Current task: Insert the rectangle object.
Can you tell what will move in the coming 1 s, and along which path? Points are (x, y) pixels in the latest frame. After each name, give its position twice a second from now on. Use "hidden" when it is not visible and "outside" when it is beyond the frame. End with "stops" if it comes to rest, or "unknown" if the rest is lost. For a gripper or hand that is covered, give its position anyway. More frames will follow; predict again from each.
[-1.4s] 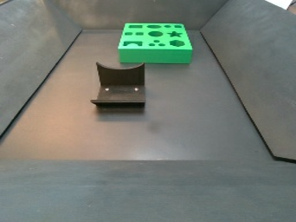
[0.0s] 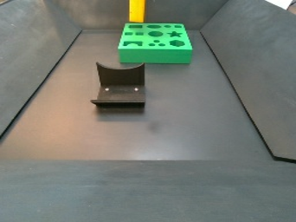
yellow rectangular peg: (137, 7) (136, 10) (136, 15)

